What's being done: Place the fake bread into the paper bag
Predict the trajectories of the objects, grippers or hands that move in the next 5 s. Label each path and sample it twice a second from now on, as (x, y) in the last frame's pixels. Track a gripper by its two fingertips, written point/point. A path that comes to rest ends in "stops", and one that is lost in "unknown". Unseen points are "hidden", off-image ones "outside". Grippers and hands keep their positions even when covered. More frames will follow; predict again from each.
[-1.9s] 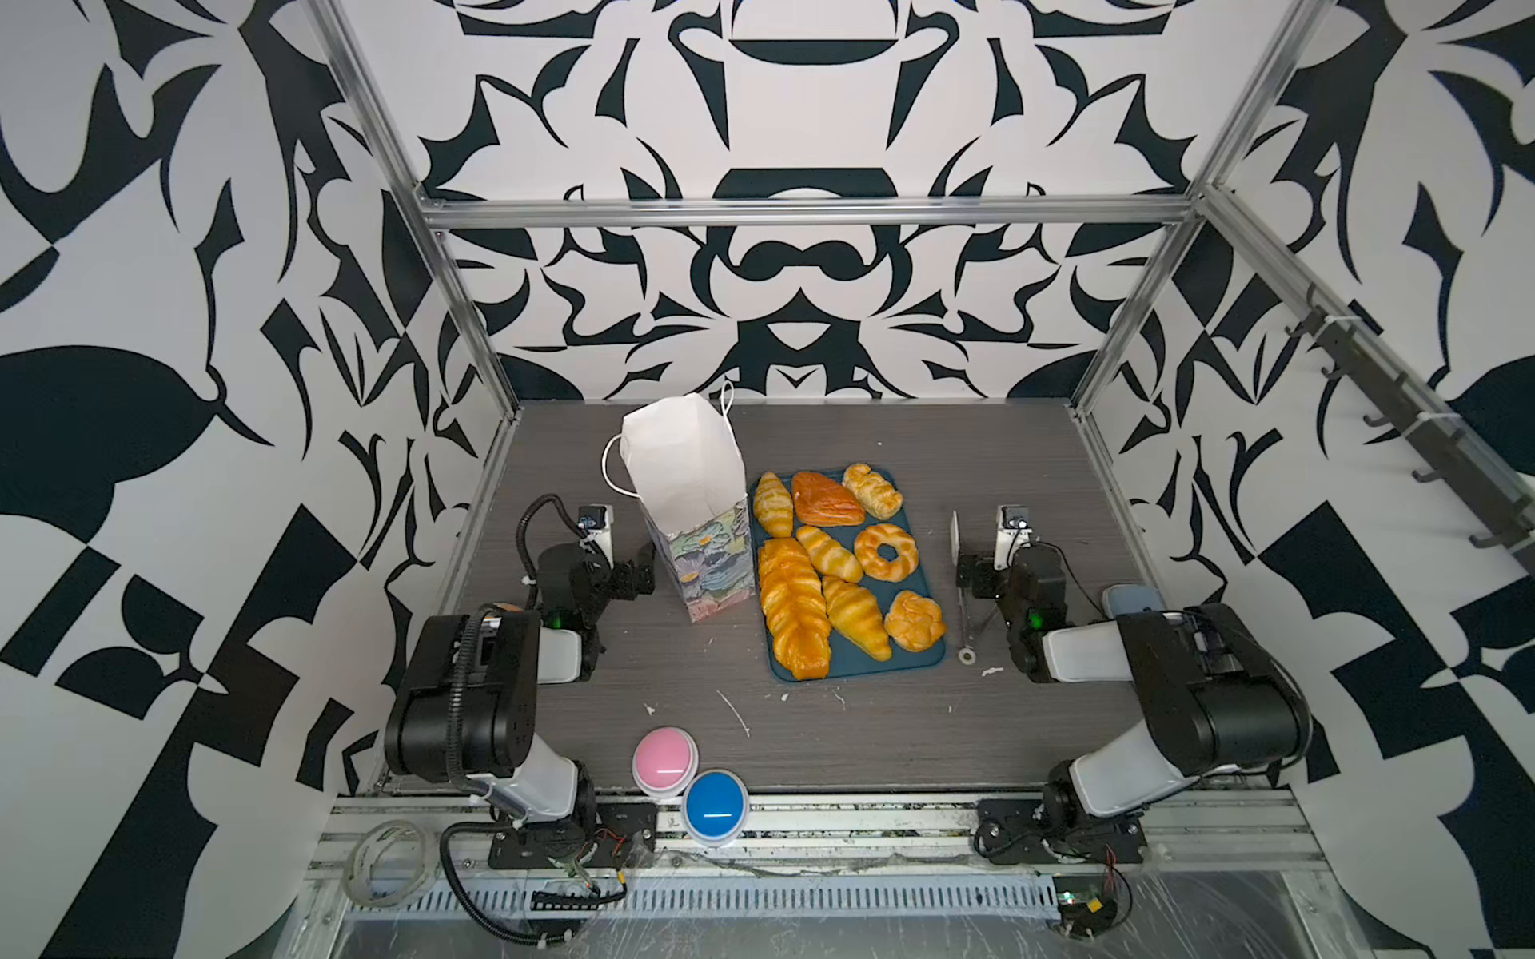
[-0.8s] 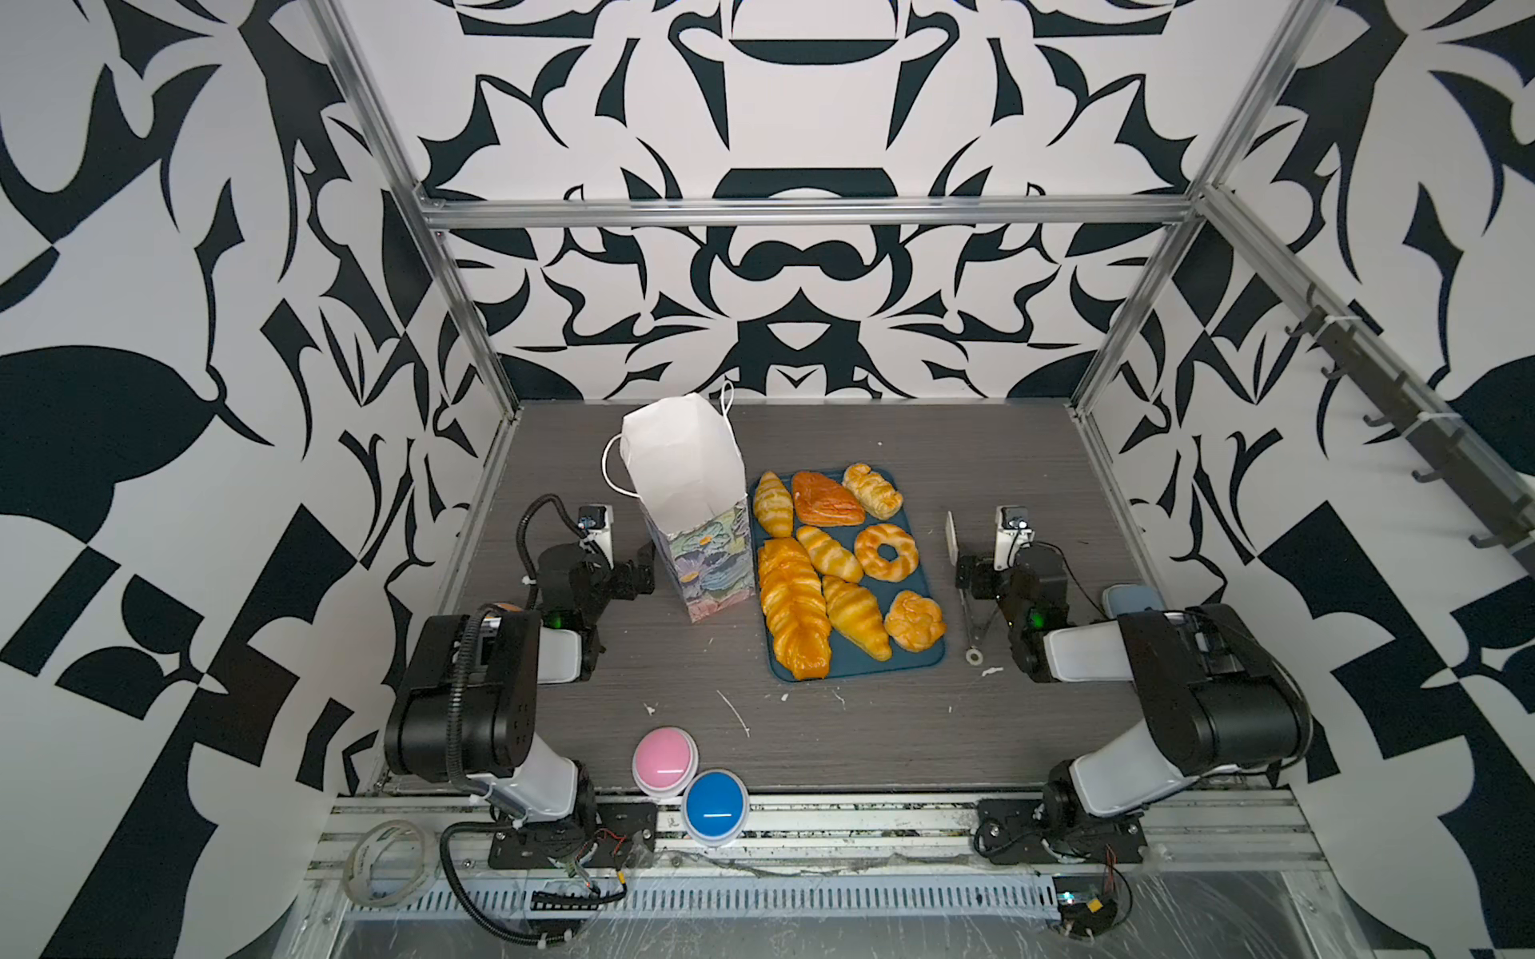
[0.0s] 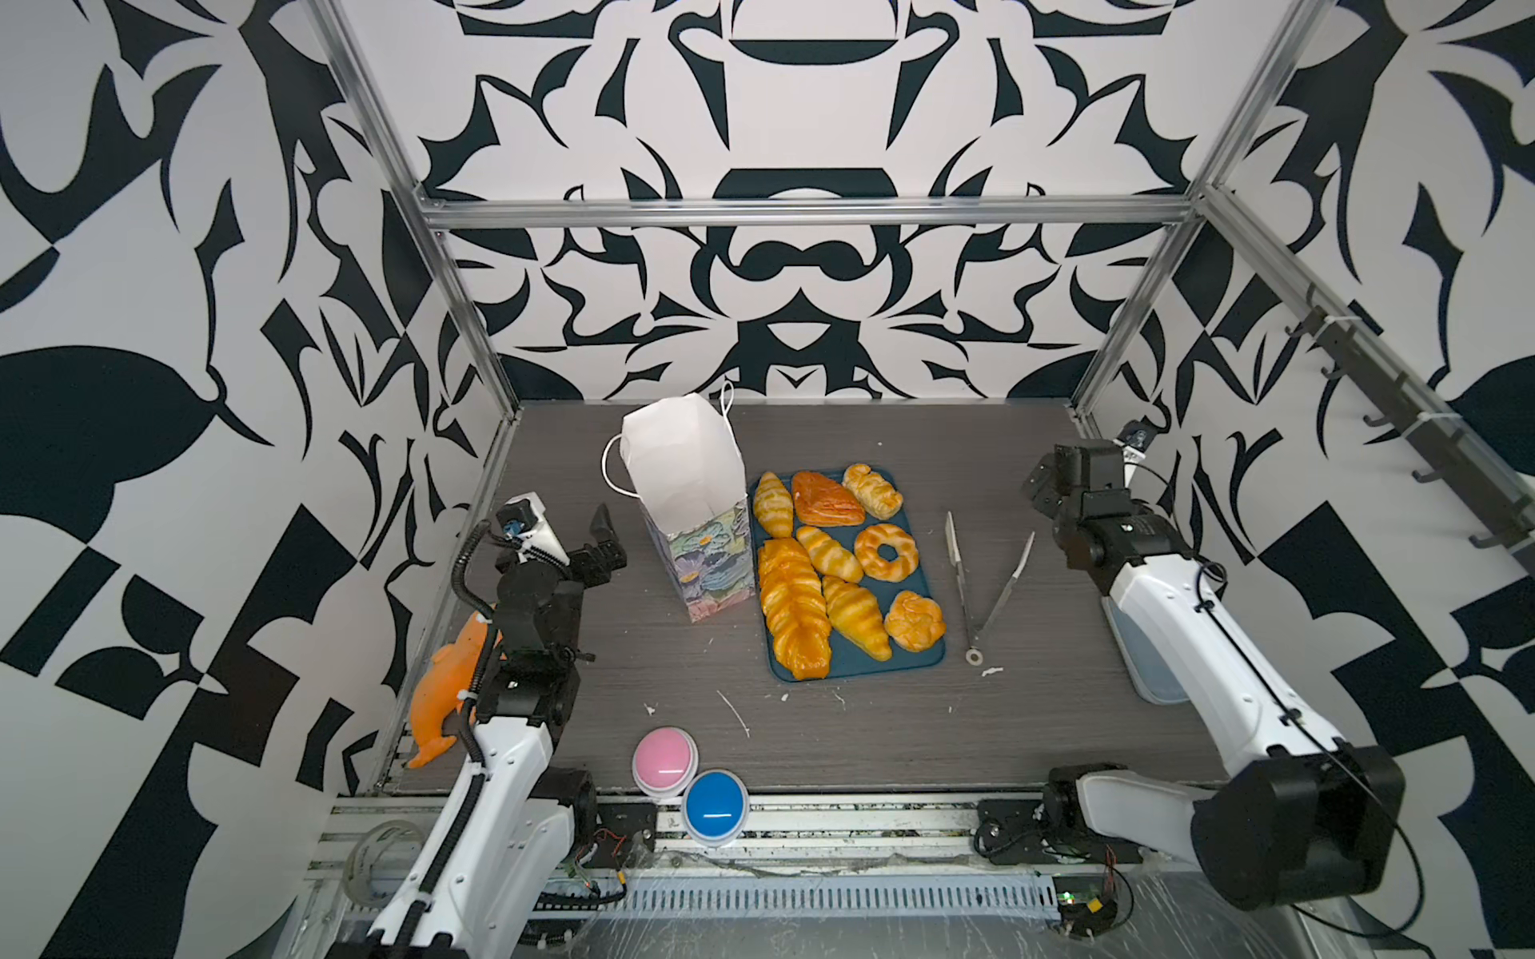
robot's left gripper: (539, 524)/(605, 506) (523, 486)/(594, 466) (550, 441)/(622, 434) (558, 440)/(630, 434) (562, 442)/(632, 437) (565, 448)/(634, 442) (563, 447)/(633, 442) (567, 447)/(633, 442) (580, 456)/(642, 451) (586, 463)/(640, 457) (579, 460)/(611, 455)
robot's right gripper: (1052, 473)/(1114, 509) (996, 555)/(1060, 583) (966, 597)/(1028, 624) (957, 596)/(1016, 619) (956, 598)/(1014, 615) (950, 602)/(1004, 615) (950, 608)/(1000, 620) (955, 609)/(997, 619) (961, 605)/(997, 614) (970, 600)/(1002, 608) (974, 601)/(1004, 608)

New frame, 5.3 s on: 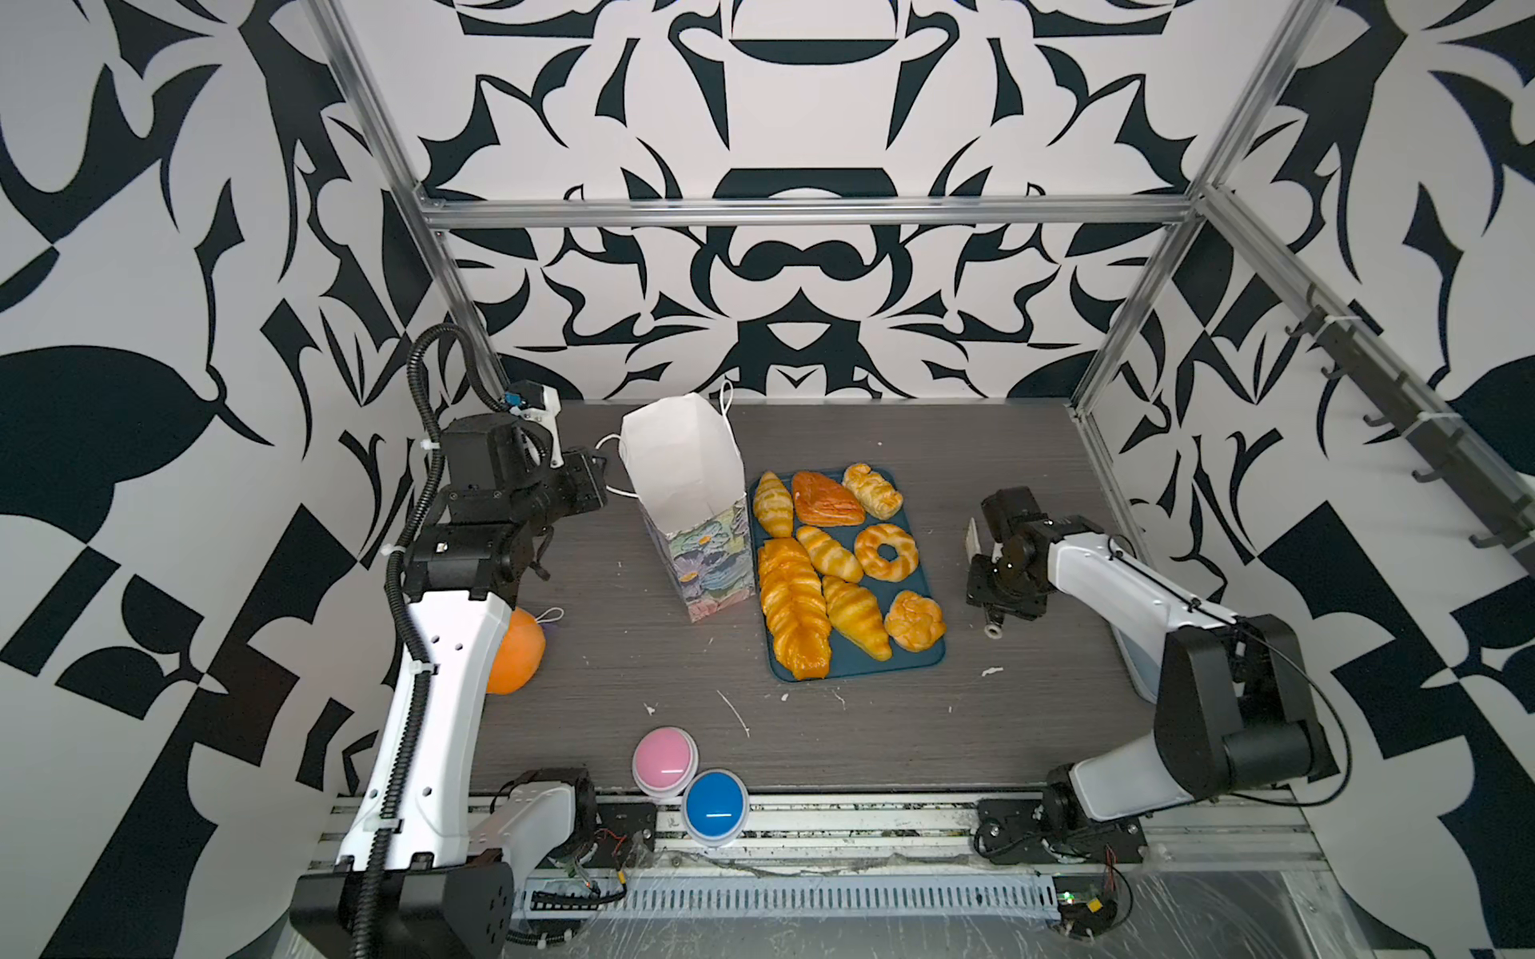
metal tongs with white tips: (991, 566) (997, 559) (998, 546) (975, 523) (947, 515) (925, 512) (911, 509) (905, 504) stops
robot's left gripper: (594, 459)/(609, 456) (599, 475)/(603, 473) (611, 488)/(614, 486) (612, 496)/(615, 495) stops
robot's right gripper: (974, 600)/(1004, 607) (979, 593)/(1005, 600) (988, 575)/(1010, 581) (961, 557)/(983, 559) (932, 548)/(953, 547) (915, 547)/(936, 544) (904, 539)/(928, 534) (901, 534)/(926, 529) stops

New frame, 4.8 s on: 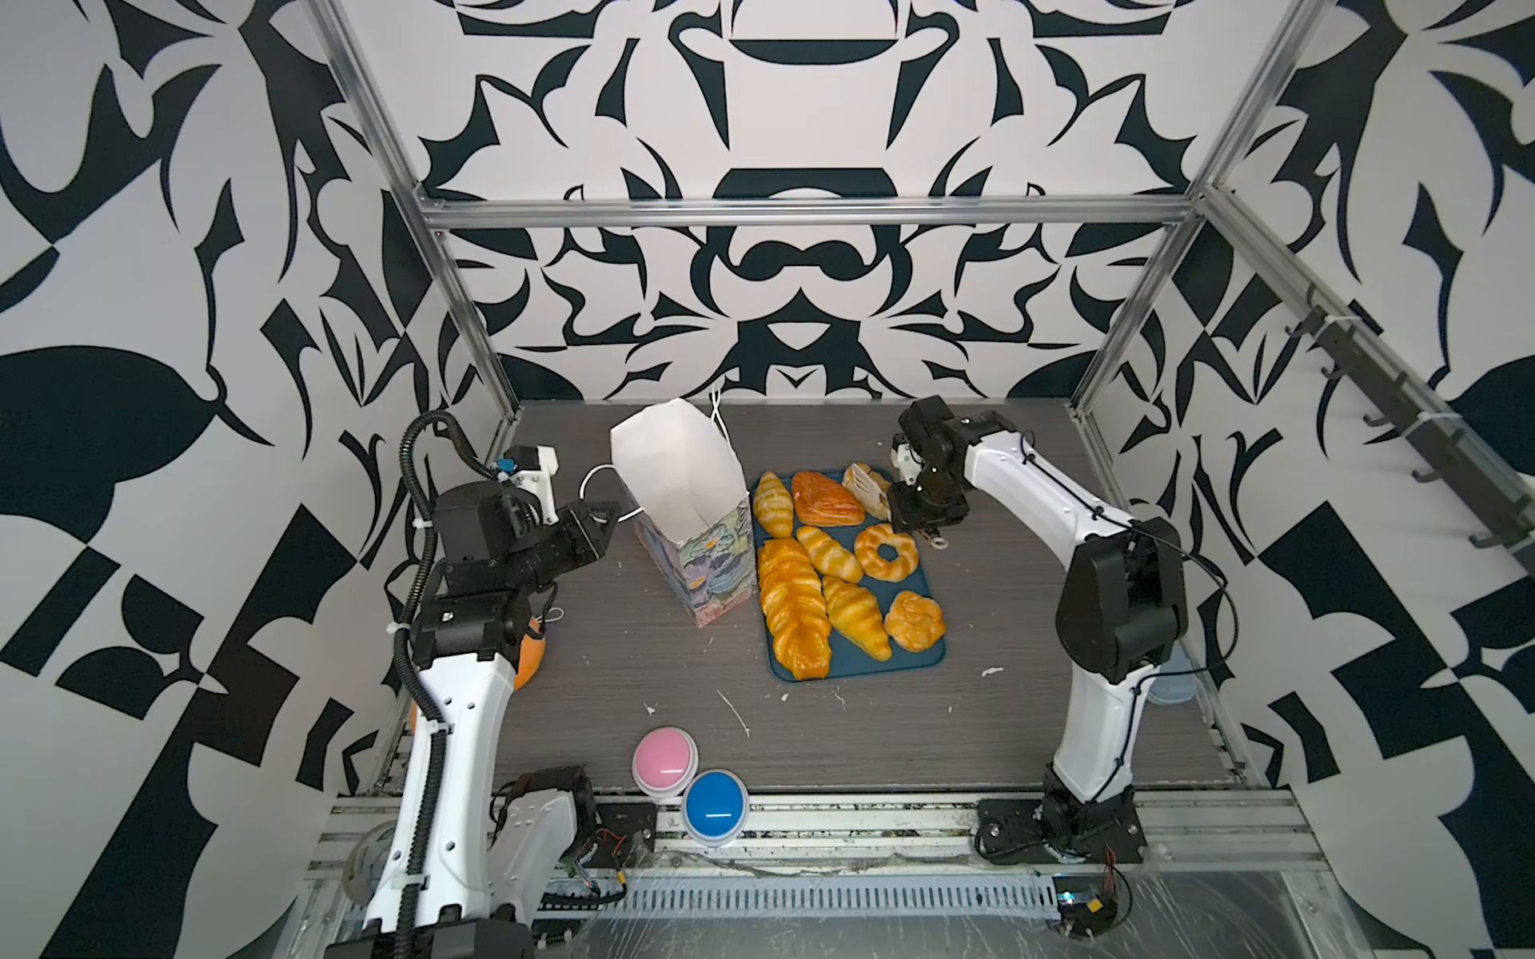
metal tongs with white tips: (899, 501) (897, 501) (895, 501) (901, 489) (908, 477) (909, 456) (881, 436) (839, 436) (787, 460) (748, 487) (738, 502)
small golden bread roll: (873, 491) (873, 491) (871, 489) (871, 471) (871, 452) (861, 422) (822, 391) (764, 386) (698, 410) (677, 448) (681, 470)
robot's right gripper: (894, 530)/(923, 525) (892, 534)/(920, 529) (894, 536)/(915, 531) (906, 520)/(927, 517) (908, 514)/(928, 510) (899, 492)/(920, 487) (873, 464)/(895, 457) (832, 477)/(852, 468) (780, 504)/(798, 494) (747, 534)/(765, 524) (747, 541)/(765, 531)

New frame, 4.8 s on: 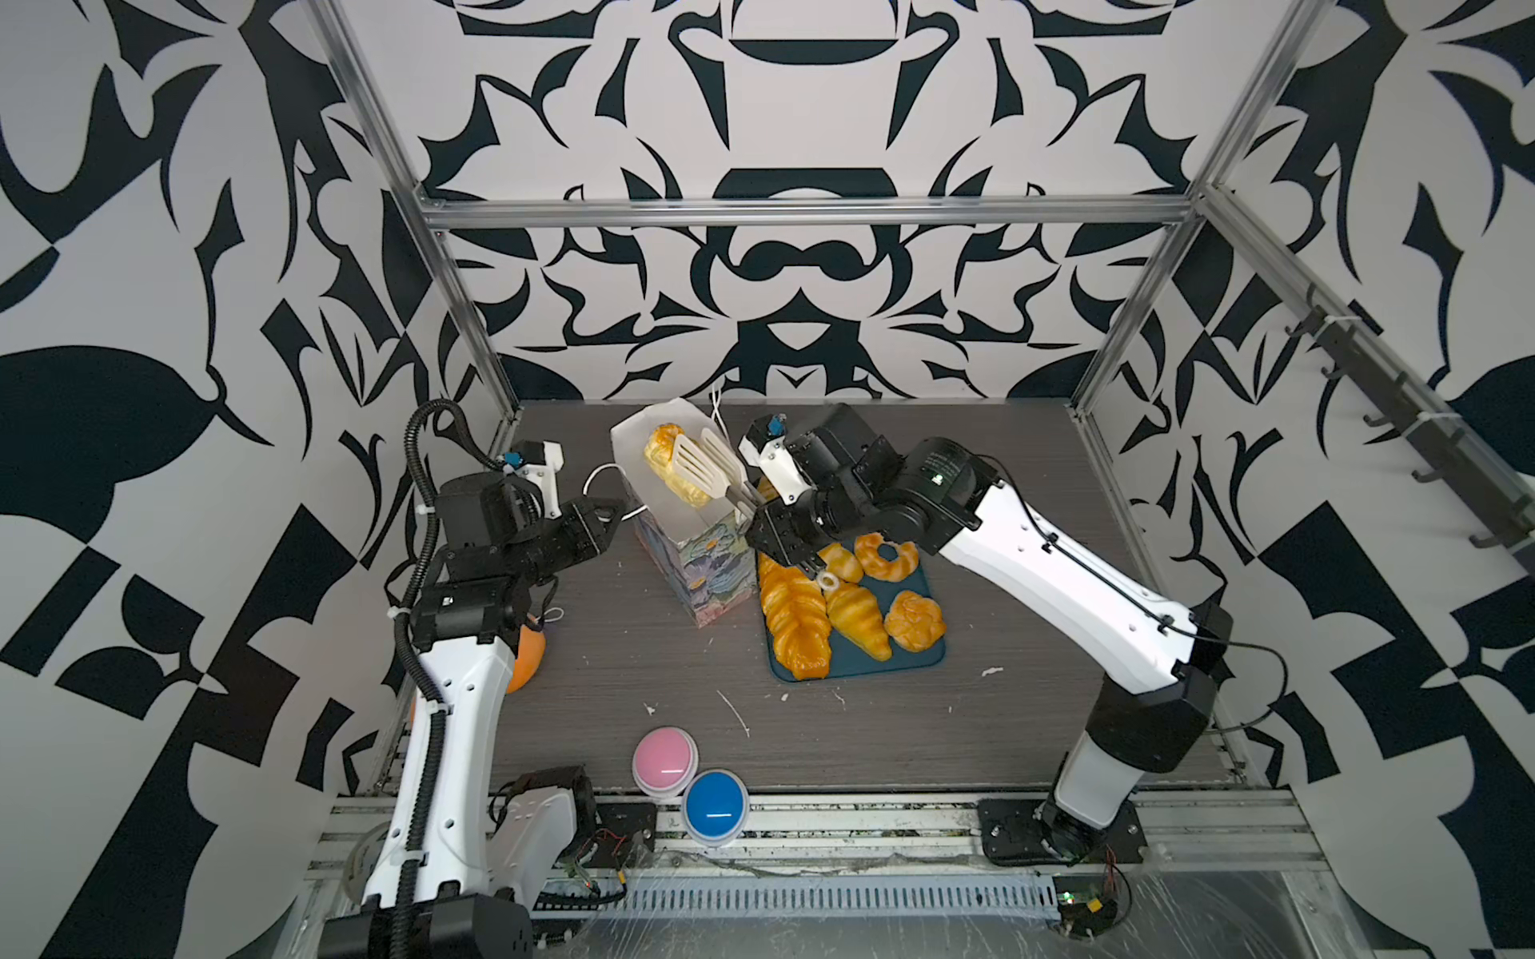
metal tongs with white tips: (741, 499) (734, 506) (755, 494) (793, 474) (888, 433) (919, 446) (908, 469) (892, 486) (880, 496) (868, 507) (859, 511)
robot's right gripper: (748, 540)/(765, 531) (743, 550)/(765, 538) (743, 549)/(768, 535) (782, 519)/(807, 504) (877, 477)/(903, 469) (910, 479)/(936, 476) (896, 508)/(920, 505) (879, 527)/(903, 525) (866, 539)/(893, 537) stops

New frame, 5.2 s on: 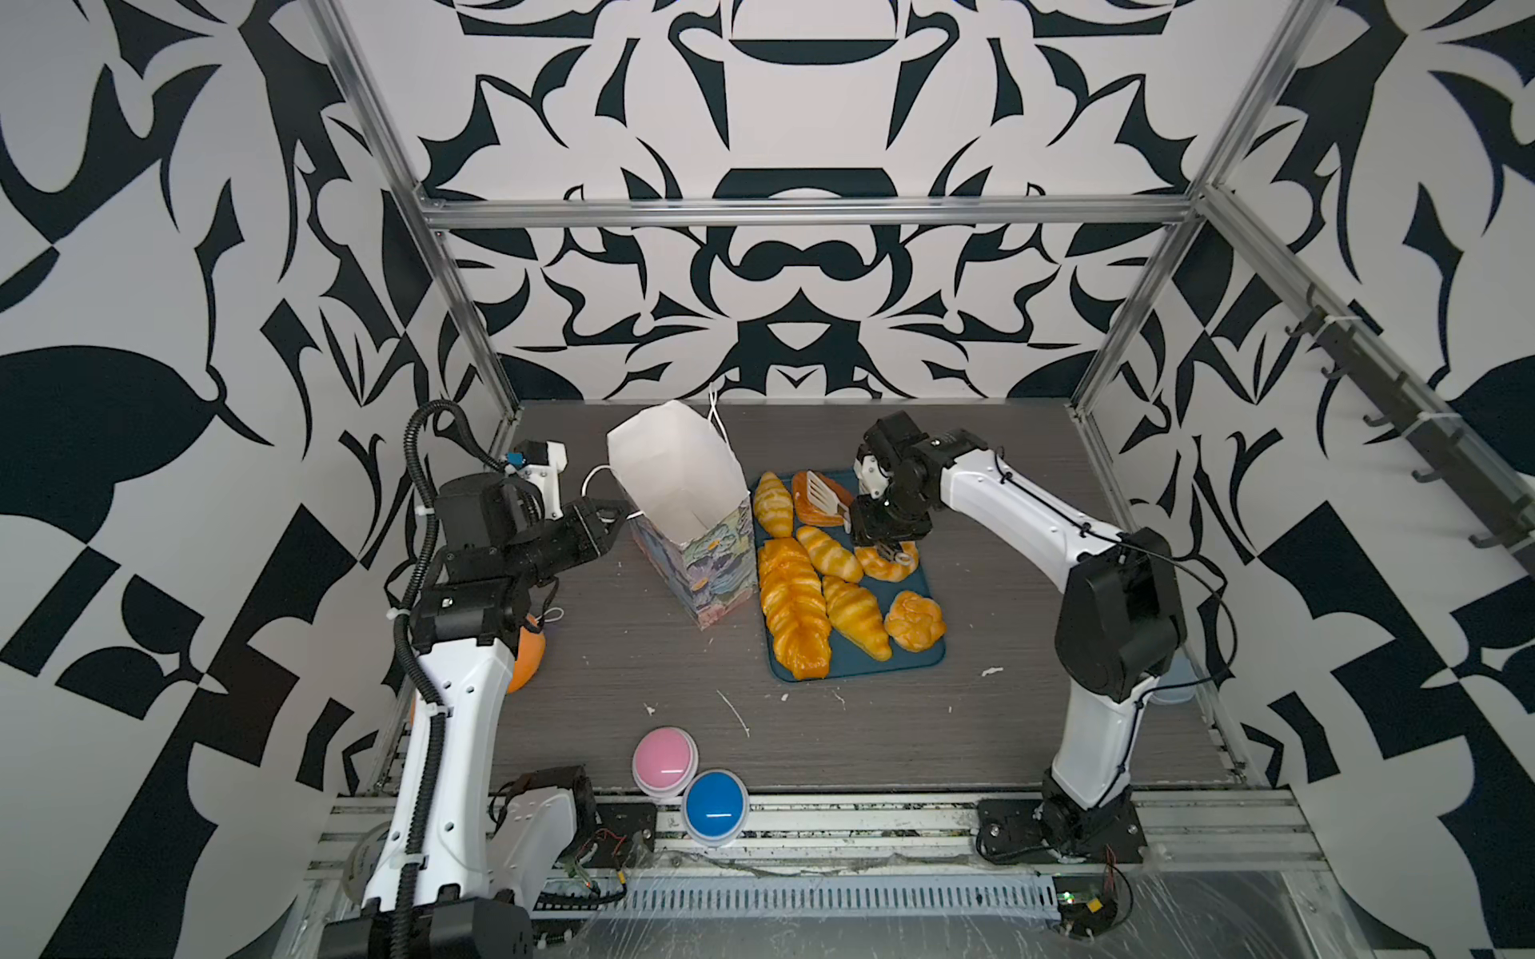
metal tongs with white tips: (856, 511) (851, 511) (849, 511) (855, 511) (864, 495) (864, 481) (862, 468) (853, 462) (834, 465) (807, 478) (774, 490)
orange triangular pastry: (825, 501) (823, 501) (820, 499) (822, 499) (825, 481) (816, 459) (805, 436) (784, 422) (748, 424) (706, 433) (675, 451)
robot's right gripper: (853, 542)/(883, 538) (852, 544)/(881, 538) (852, 548)/(879, 542) (856, 546)/(876, 542) (861, 530)/(881, 525) (877, 520)/(898, 515) (871, 505)/(892, 499) (855, 504)/(876, 495) (841, 511)/(862, 500) (809, 528)/(828, 514) (770, 539)/(788, 526)

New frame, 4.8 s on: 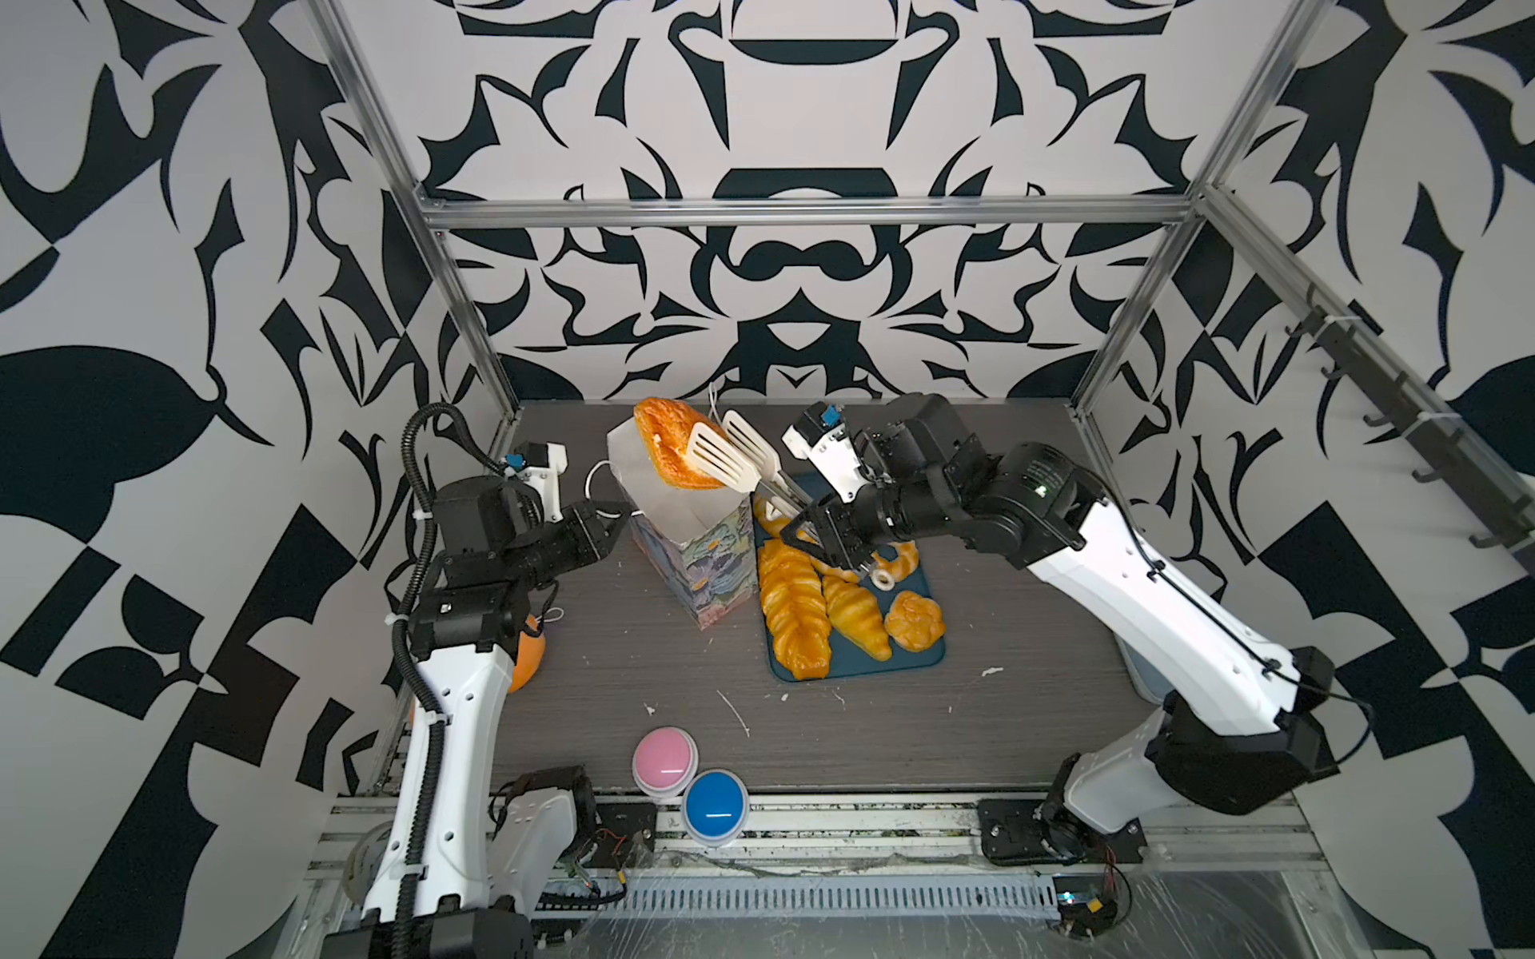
metal tongs with white tips: (782, 487) (761, 495) (760, 494) (762, 490) (764, 485) (770, 479) (787, 469) (850, 442) (872, 444) (859, 466) (845, 483)
orange triangular pastry: (679, 446) (670, 460) (681, 459) (688, 476) (685, 499) (683, 515) (681, 527) stops
robot's right gripper: (784, 536)/(801, 522) (754, 542)/(772, 531) (758, 536)/(778, 526) (760, 530)/(783, 520) (759, 530)/(784, 520) (760, 532)/(784, 522) (777, 520)/(800, 509) (829, 491)/(853, 482) (859, 482)/(884, 480) (846, 502)/(869, 503) (830, 517)/(852, 520)

